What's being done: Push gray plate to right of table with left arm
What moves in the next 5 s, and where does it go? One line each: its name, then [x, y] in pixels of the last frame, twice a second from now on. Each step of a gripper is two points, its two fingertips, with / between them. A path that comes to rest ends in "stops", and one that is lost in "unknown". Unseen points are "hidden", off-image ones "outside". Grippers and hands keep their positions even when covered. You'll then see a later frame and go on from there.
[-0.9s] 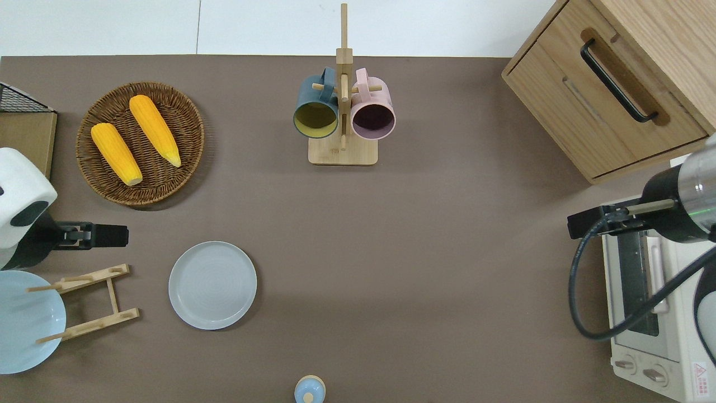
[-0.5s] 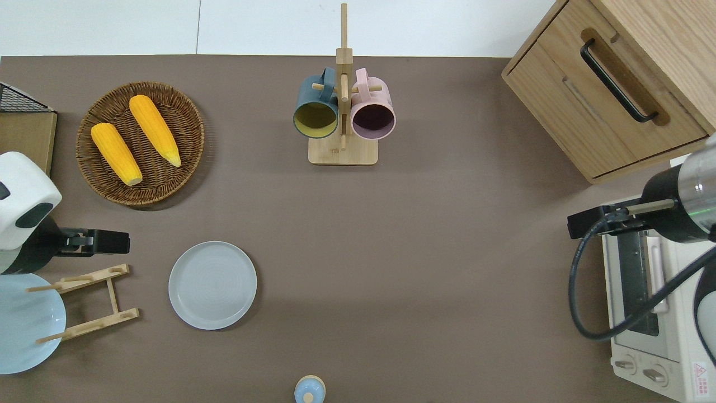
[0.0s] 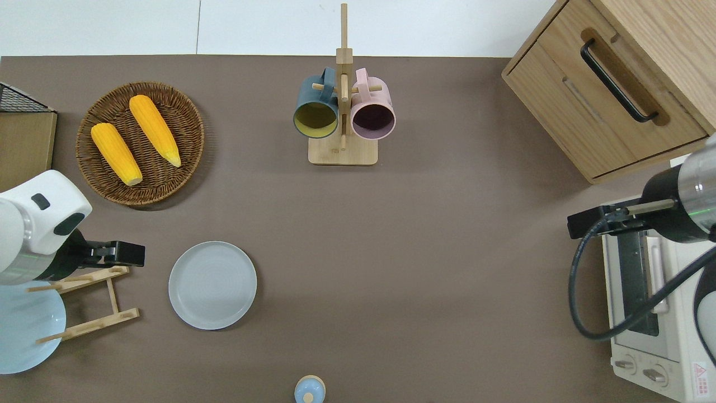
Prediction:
gray plate: [213, 285] [213, 285] [213, 285] [213, 285] [213, 285] [217, 284] [262, 284] [327, 283] [390, 282] [429, 281] [436, 280]
left gripper: [144, 252]/[144, 260] [168, 267]/[168, 273] [184, 275]/[184, 282] [198, 283]/[198, 289] [192, 283]/[192, 291] [191, 282]/[191, 290] [239, 284]/[239, 292] [307, 286]/[308, 295] [373, 287]/[376, 296] [414, 287]/[417, 295] [418, 281]/[420, 289]

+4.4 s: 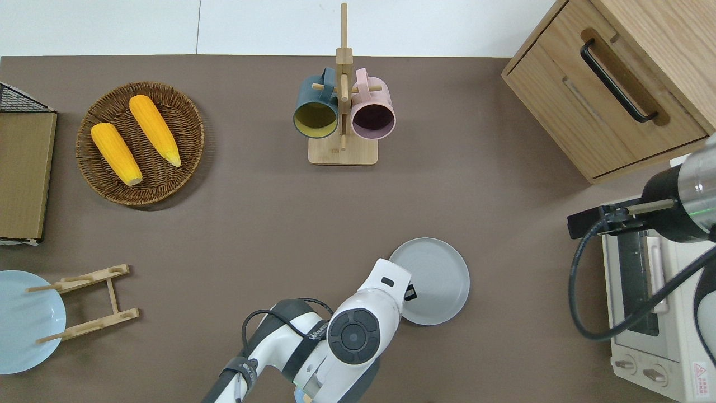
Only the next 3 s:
gray plate: [427, 281] [435, 280] [442, 279] [449, 278] stops
left gripper: [413, 288]/[416, 297] [417, 282]/[420, 291] [421, 276]/[423, 284] [420, 270]/[421, 278] [351, 257]/[351, 265] [282, 244]/[281, 253] [241, 236]/[239, 245]

